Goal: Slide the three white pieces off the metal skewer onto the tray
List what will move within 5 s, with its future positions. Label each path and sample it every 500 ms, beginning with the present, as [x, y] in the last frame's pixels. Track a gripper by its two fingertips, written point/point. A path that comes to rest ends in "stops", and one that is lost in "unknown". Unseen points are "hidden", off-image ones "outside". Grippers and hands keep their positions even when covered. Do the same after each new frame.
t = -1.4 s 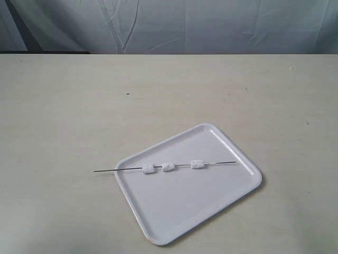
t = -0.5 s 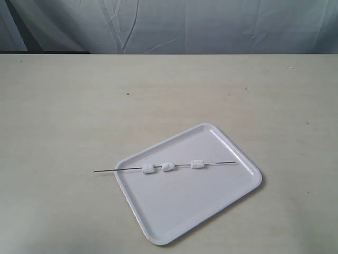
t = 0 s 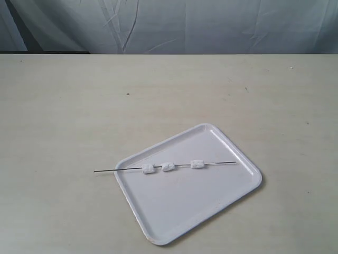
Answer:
robot's left gripper: outside outside outside [14, 20]/[14, 20] [96, 134]/[96, 134] [105, 143]/[105, 143] [95, 170]/[95, 170] [101, 165]/[103, 179] [109, 151]/[110, 165] [109, 160]/[110, 174] [108, 162]/[109, 177]
robot's right gripper: outside outside outside [306, 68]/[306, 68] [244, 127]/[244, 127] [232, 126]/[232, 126] [219, 151]/[219, 151] [216, 150]/[216, 150] stops

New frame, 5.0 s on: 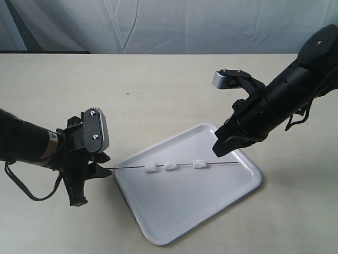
metal skewer: [167, 166] [167, 162] [167, 158] [165, 151] [159, 145] [159, 159] [162, 166] [164, 162] [167, 159] stops
white piece: [200, 164] [199, 158] [199, 151] [197, 140] [188, 128] [185, 140] [188, 147] [192, 144] [195, 141] [195, 141] [193, 140]
white piece: [170, 166] [171, 162] [173, 157] [173, 149] [167, 140] [167, 154] [171, 160] [175, 156] [179, 152] [181, 150] [181, 149]
white piece: [151, 167] [151, 164] [152, 162] [153, 156] [149, 152] [147, 169] [149, 177] [151, 172] [154, 169] stops
robot's left gripper: [108, 162]/[109, 177] [108, 167]/[109, 182] [106, 173]/[106, 174] [111, 172]/[111, 173] [109, 174]/[110, 174] [98, 206]/[99, 207] [103, 216]/[104, 216] [106, 203]/[107, 203] [108, 203]/[109, 204] stops
robot's right gripper: [216, 152]/[216, 152] [215, 152]/[215, 152] [214, 151]/[214, 151] [214, 150]/[214, 150] [200, 135]/[209, 134] [186, 146]/[200, 155] [182, 137]/[195, 149] [185, 136]/[199, 149] [188, 131]/[201, 144] [191, 133]/[198, 141] [192, 134]/[196, 139]

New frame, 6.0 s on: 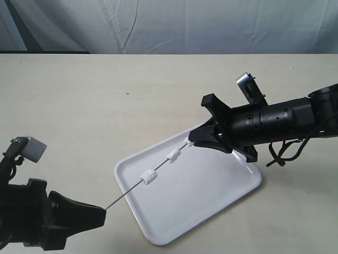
metal skewer: [161, 166] [158, 177] [152, 198] [149, 184] [149, 161] [153, 156] [162, 159] [162, 157] [158, 167] [153, 180] [146, 196]
white piece: [191, 140] [200, 139] [218, 137] [216, 146] hidden hidden hidden hidden hidden hidden hidden
white piece: [174, 155] [171, 165] [173, 181] [174, 163] [173, 140] [176, 136] hidden hidden hidden hidden hidden
white piece: [149, 177] [147, 188] [144, 207] [142, 191] [141, 170] [144, 166] [151, 169] [151, 168] [147, 177] [144, 190] [139, 204]
robot's left gripper: [102, 221]/[103, 221] [99, 239]/[100, 239] outside [98, 234]/[99, 234] [99, 219]/[100, 219] [100, 211]/[101, 212] [105, 214]/[106, 214] [105, 213]/[105, 213] [99, 231]/[100, 231] [97, 244]/[97, 245] outside
robot's right gripper: [192, 135]/[196, 139] [201, 134]/[205, 137] [224, 132]/[228, 134] [217, 135]/[220, 137] [182, 135]/[190, 142] [179, 134]/[187, 141] [178, 133]/[186, 141] [179, 133]/[183, 138] [180, 136]/[184, 140] [185, 134]/[190, 138] [191, 115]/[195, 118]

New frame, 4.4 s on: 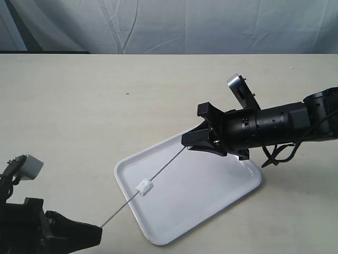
metal skewer: [155, 177] [148, 193] [142, 201] [139, 175] [147, 151] [154, 134] [159, 140] [164, 147] [165, 159] [149, 197] [145, 187]
white piece: hidden hidden hidden [209, 155] [194, 157] [182, 159] stops
white piece: [145, 187] [140, 201] [137, 207] [135, 180] [143, 157] [149, 138] hidden hidden hidden hidden hidden
robot's left gripper: [97, 241]/[98, 242] [95, 253]/[96, 253] outside [97, 236]/[98, 236] [102, 206]/[103, 206] [121, 188]/[121, 188] [130, 189]/[130, 189] [130, 195]/[131, 195] [125, 221]/[125, 221] outside outside
robot's right gripper: [185, 138]/[190, 141] [189, 118]/[193, 122] [204, 111]/[208, 114] [204, 147]/[212, 150] [174, 138]/[181, 145] [157, 144]/[168, 153] [157, 143]/[168, 152] [160, 144]/[165, 148] [161, 147]/[165, 149] [174, 142]/[178, 145] [191, 114]/[194, 117]

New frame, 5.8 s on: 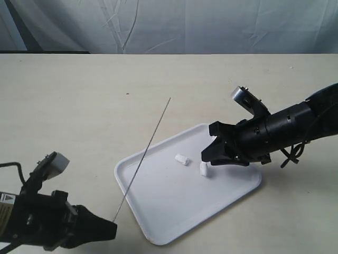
metal skewer: [139, 166] [149, 150] [156, 169] [155, 174] stops
robot's left gripper: [114, 236]/[115, 237] [124, 205]/[125, 205] [133, 225]/[133, 224] [137, 236]/[145, 230] [90, 124]/[94, 124] outside/[7, 62] outside outside outside outside outside/[1, 138]
robot's right gripper: [200, 154]/[209, 158] [193, 155]/[201, 160] [186, 132]/[193, 137] [183, 115]/[189, 120] [215, 39]/[222, 38] outside outside outside outside outside outside

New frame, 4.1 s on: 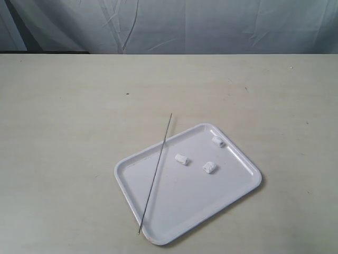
robot's left gripper: outside outside outside/[1, 139] outside outside outside outside outside outside outside outside

